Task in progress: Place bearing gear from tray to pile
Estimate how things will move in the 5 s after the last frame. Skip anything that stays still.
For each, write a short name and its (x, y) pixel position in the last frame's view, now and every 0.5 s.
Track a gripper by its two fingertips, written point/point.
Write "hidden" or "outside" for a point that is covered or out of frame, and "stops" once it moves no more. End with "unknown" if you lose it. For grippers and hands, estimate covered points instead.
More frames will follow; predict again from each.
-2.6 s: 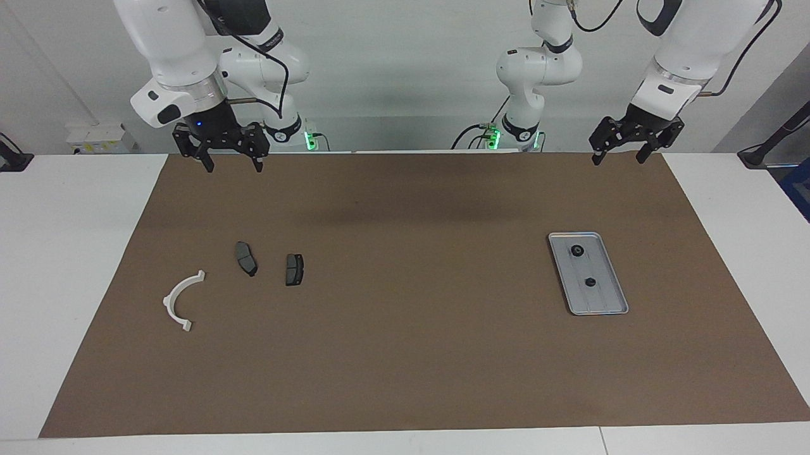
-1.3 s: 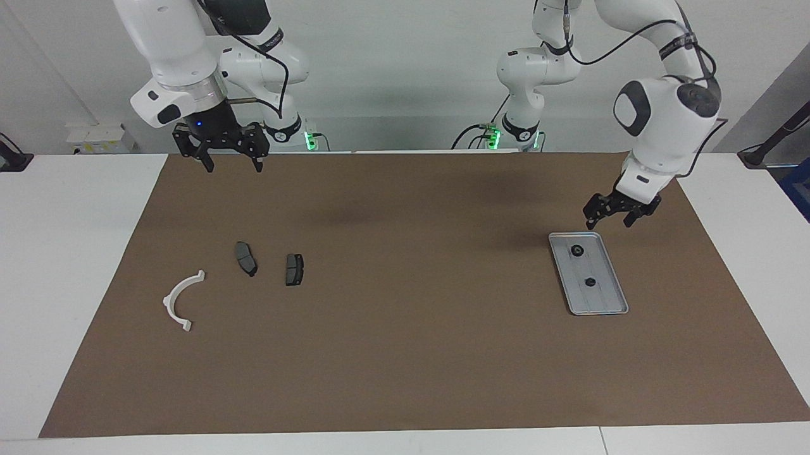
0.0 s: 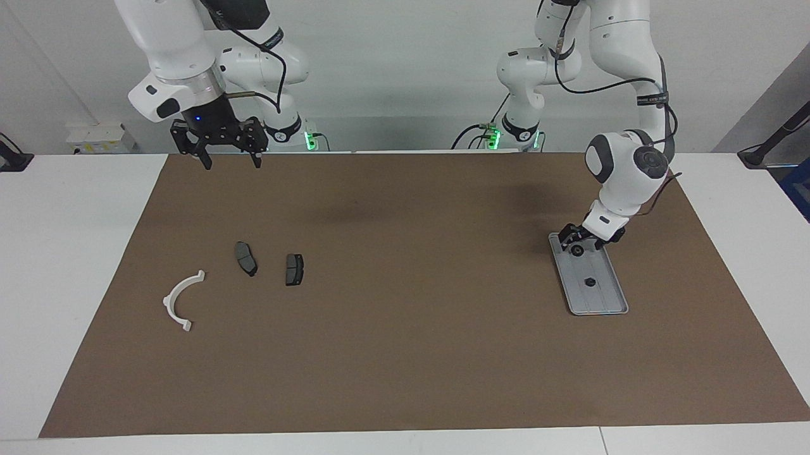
larger black bearing gear: (577, 250) (575, 250) (573, 250) (571, 250) (465, 241) (443, 252) stops
robot's left gripper: (566, 250)/(597, 248) (568, 252)/(590, 251) (576, 254)/(587, 253) (526, 250)/(538, 247) (444, 246)/(454, 241) (440, 256)/(450, 252) (441, 262)/(469, 250) (547, 262)/(582, 256) (591, 265)/(626, 261) (584, 278)/(617, 275) (583, 281)/(616, 277)
robot's right gripper: (210, 166)/(256, 165) (221, 202)/(264, 200) (231, 236)/(272, 235) (232, 240)/(272, 239) (228, 240)/(268, 239) (228, 240)/(268, 239) (228, 240)/(268, 239) (298, 224)/(335, 229) (367, 215)/(402, 225) (406, 223)/(439, 235) (430, 243)/(461, 256)

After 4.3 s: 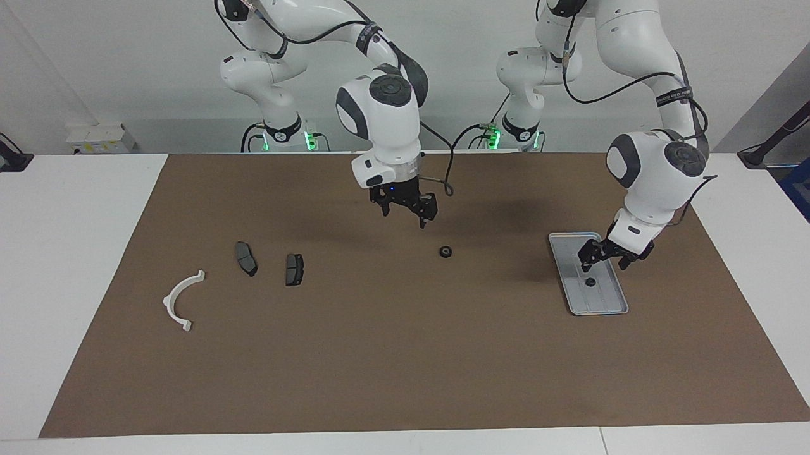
larger black bearing gear: (445, 252) (445, 252) (445, 252) (445, 252) (445, 252) (448, 253) (432, 254) (367, 255) (284, 274) (237, 304) (238, 324)
smaller black bearing gear: (590, 282) (590, 282) (590, 282) (590, 282) (592, 280) (600, 270) (588, 263) (517, 251) (452, 238) (432, 237) (432, 244)
robot's left gripper: (586, 273)/(620, 270) (582, 282)/(615, 279) (580, 280)/(612, 277) (582, 281)/(606, 279) (588, 282)/(596, 281) (604, 269)/(612, 268) (586, 263)/(594, 261) (520, 256)/(528, 254) (437, 235)/(445, 233) (427, 240)/(434, 237) (427, 246)/(434, 244)
robot's right gripper: (394, 217)/(428, 228) (423, 234)/(455, 247) (432, 244)/(463, 257) (433, 247)/(463, 259) (436, 250)/(461, 260) (442, 254)/(454, 258) (431, 253)/(442, 259) (367, 250)/(381, 255) (262, 271)/(278, 270) (232, 306)/(247, 304) (232, 326)/(246, 324)

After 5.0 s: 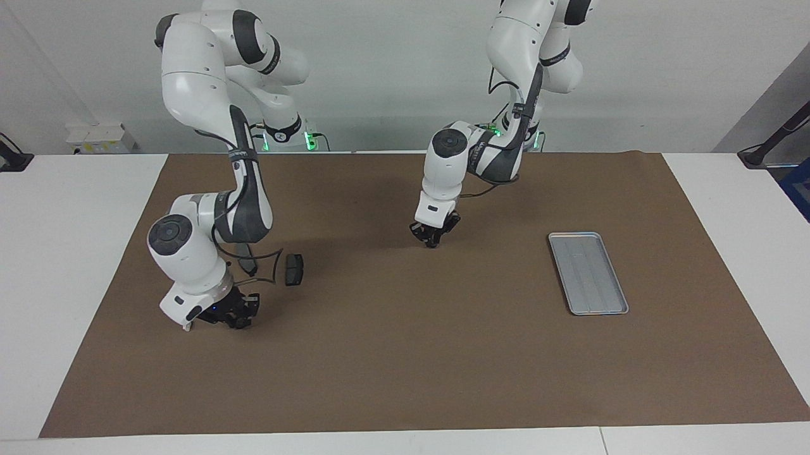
smaller black bearing gear: (432, 244) (432, 245) (432, 245) (432, 245) (432, 245) (432, 245) (432, 245) (432, 245) (423, 249) (364, 264) (305, 282)
robot's left gripper: (427, 246)/(434, 243) (424, 249)/(436, 245) (465, 259)/(495, 247) (612, 249)/(647, 239) (646, 183)/(682, 175) (616, 172)/(655, 167) (607, 169)/(646, 164) (599, 168)/(639, 164) stops
robot's right gripper: (233, 325)/(247, 323) (230, 328)/(244, 326) (219, 321)/(257, 313) (285, 263)/(324, 265) (376, 226)/(410, 240) (412, 226)/(442, 239) (418, 237)/(447, 250) (418, 242)/(444, 254) (426, 249)/(434, 252) (400, 253)/(408, 256) (297, 284)/(307, 285)

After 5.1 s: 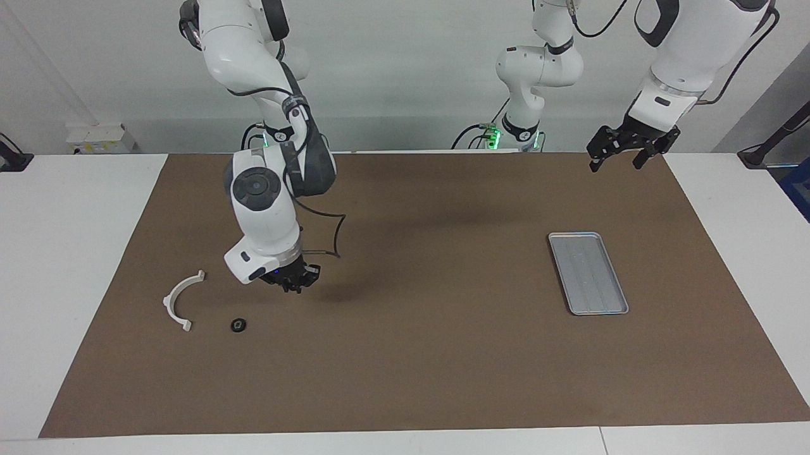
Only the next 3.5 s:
smaller black bearing gear: (292, 288) (278, 310) stops
robot's right gripper: (287, 290)/(297, 291) (269, 315)/(278, 316) (268, 318)/(282, 319) (251, 315)/(289, 314) (235, 304)/(275, 305) (219, 231)/(261, 234) (217, 151)/(262, 153) (218, 147)/(263, 149)

